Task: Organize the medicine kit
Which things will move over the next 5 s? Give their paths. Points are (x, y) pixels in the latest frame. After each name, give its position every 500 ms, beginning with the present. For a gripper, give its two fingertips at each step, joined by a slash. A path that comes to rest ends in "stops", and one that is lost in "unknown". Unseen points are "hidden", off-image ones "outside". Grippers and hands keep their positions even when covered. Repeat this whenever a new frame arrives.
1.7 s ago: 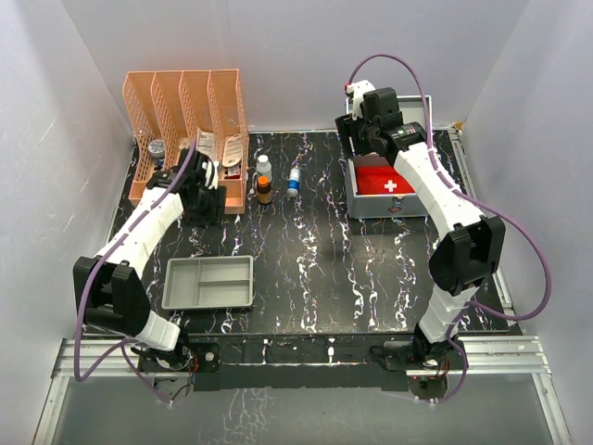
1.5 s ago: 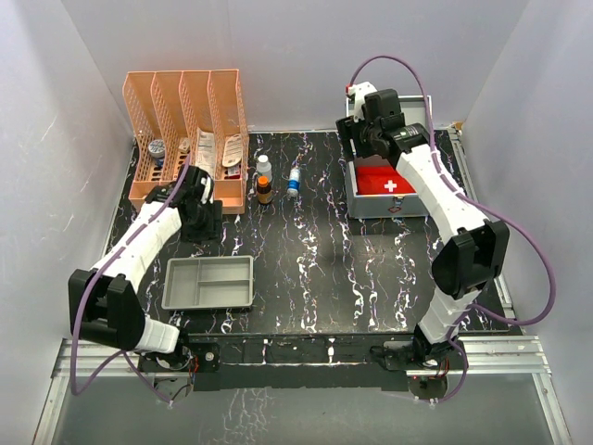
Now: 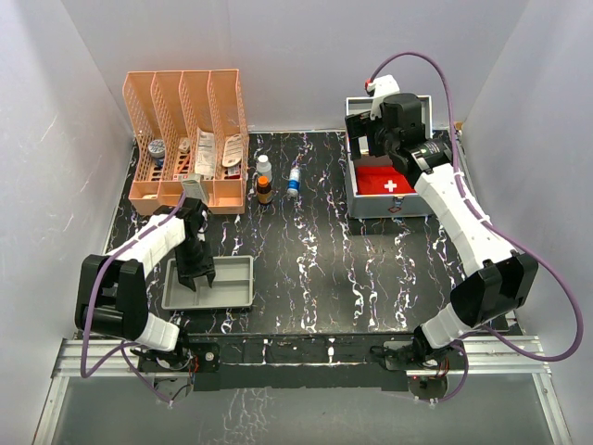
grey divided tray: (209, 282) (213, 280) (221, 263) (241, 250) (262, 236) (267, 239) (268, 248) (268, 253) stops
robot's left gripper: (195, 289)/(209, 286) (203, 290)/(205, 290) (208, 263)/(209, 263) (230, 242)/(232, 242) (250, 239)/(252, 239) (256, 251)/(257, 251) (252, 259)/(264, 258) (253, 234)/(274, 235) (260, 193)/(291, 197) (253, 191)/(283, 193) (251, 198)/(280, 196)
robot's right gripper: (353, 143)/(389, 133) (352, 141)/(389, 130) (352, 139)/(388, 128) (356, 138)/(393, 128) (364, 141)/(402, 132) (371, 155)/(409, 147) (370, 156)/(409, 148) (370, 156)/(408, 148) (371, 149)/(410, 143) (369, 149)/(407, 144) (364, 149)/(400, 143)

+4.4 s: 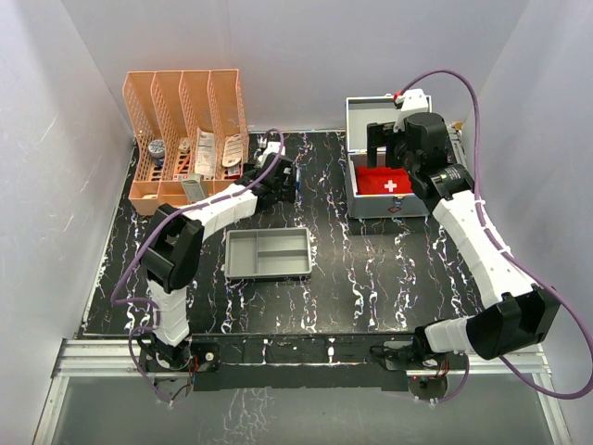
robot's left gripper: (253, 191)/(284, 192) (250, 198)/(279, 196) (255, 196)/(277, 195) (257, 197)/(269, 197) (266, 199)/(275, 207) (263, 229)/(267, 238) (266, 236)/(268, 246) (263, 233)/(263, 244) (268, 238)/(267, 249) (269, 233)/(269, 245) (269, 232)/(269, 248)
robot's right gripper: (369, 149)/(407, 144) (365, 149)/(402, 143) (359, 151)/(395, 145) (357, 151)/(393, 146) (359, 142)/(395, 138) (365, 137)/(402, 135) (376, 136)/(416, 135) (382, 140)/(422, 140) (387, 145)/(426, 147) (390, 151)/(430, 153) (390, 150)/(429, 153)

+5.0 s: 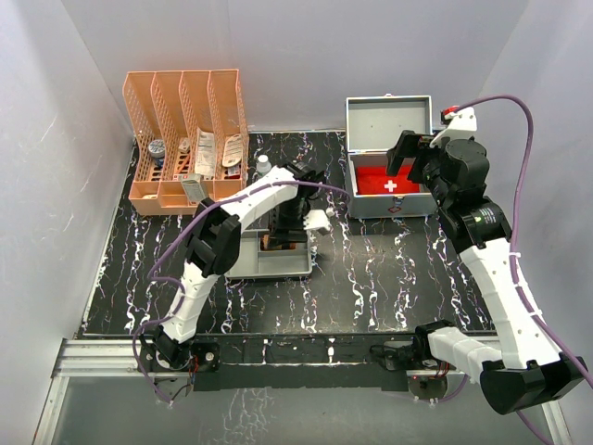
robot's left gripper: (270, 230)/(270, 247) (258, 169)/(279, 188) (263, 163)/(288, 173) (259, 163)/(284, 166) (258, 172)/(282, 174) (256, 169)/(279, 169) (261, 165)/(273, 165) (264, 170)/(276, 173) (269, 168)/(276, 177) (269, 224)/(270, 235) (266, 250)/(264, 261)
robot's right gripper: (390, 150)/(429, 153) (383, 154)/(422, 157) (379, 155)/(416, 159) (377, 161)/(414, 165) (371, 159)/(407, 163) (368, 162)/(403, 165) (367, 160)/(402, 163) (368, 159)/(403, 162) (370, 154)/(406, 158) (379, 148)/(416, 154) (387, 148)/(423, 155)

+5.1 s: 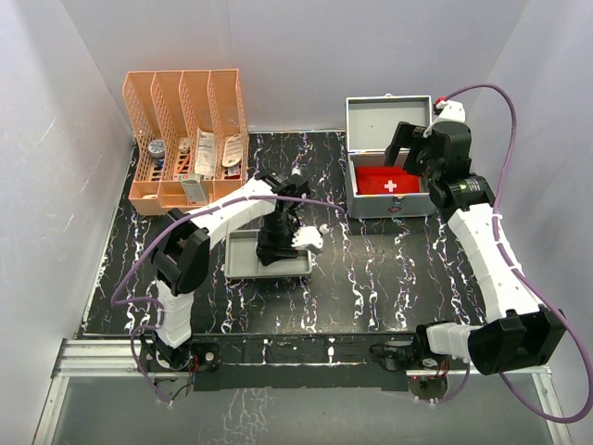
robot's right gripper: (388, 150)/(424, 157) (392, 150)/(428, 158) (397, 152)/(434, 160) (400, 155)/(437, 163) (400, 154)/(437, 163) (401, 154)/(438, 162) (402, 154)/(438, 162) (401, 156)/(437, 164) (400, 155)/(436, 162) stops

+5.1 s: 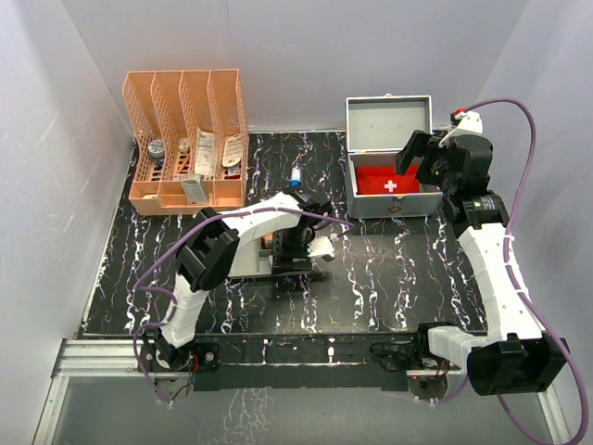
white roll with blue label: (296, 181) hidden hidden hidden (296, 181) (296, 181) (296, 181) (268, 215) (240, 250) (249, 243) (256, 231)
robot's left gripper: (273, 255)/(274, 275) (283, 239)/(285, 260) (295, 204)/(301, 226) (278, 180)/(292, 197) (286, 172)/(306, 182) (289, 176)/(303, 180) (294, 180)/(294, 180) (283, 188)/(283, 188) (241, 245)/(241, 246) (248, 240)/(248, 241) (256, 224)/(257, 225)
robot's right gripper: (397, 155)/(432, 162) (397, 155)/(432, 162) (394, 152)/(429, 159) (395, 145)/(429, 151) (395, 145)/(429, 152) (396, 144)/(431, 152) (396, 144)/(430, 152) (394, 149)/(427, 158) (389, 149)/(422, 157) (385, 152)/(417, 159) (385, 152)/(417, 159)

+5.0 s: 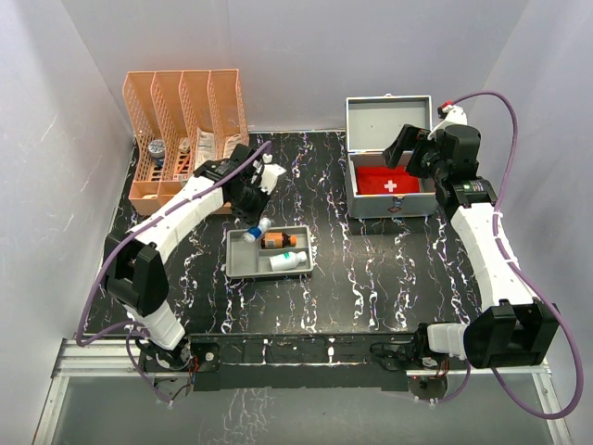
white roll with blue label: (257, 230) (243, 247) (243, 248) (238, 256) stops
robot's left gripper: (256, 225)/(256, 225) (240, 241)/(241, 241) (240, 240)/(241, 240) (235, 248)/(243, 248) (272, 204)/(276, 210) (288, 232)/(290, 237) (277, 250)/(278, 257) stops
robot's right gripper: (385, 152)/(417, 159) (382, 158)/(414, 165) (382, 154)/(415, 161) (382, 155)/(413, 162) (382, 148)/(414, 155) (386, 146)/(419, 153) (388, 148)/(421, 154) (390, 154)/(423, 160) (391, 159)/(424, 166) stops

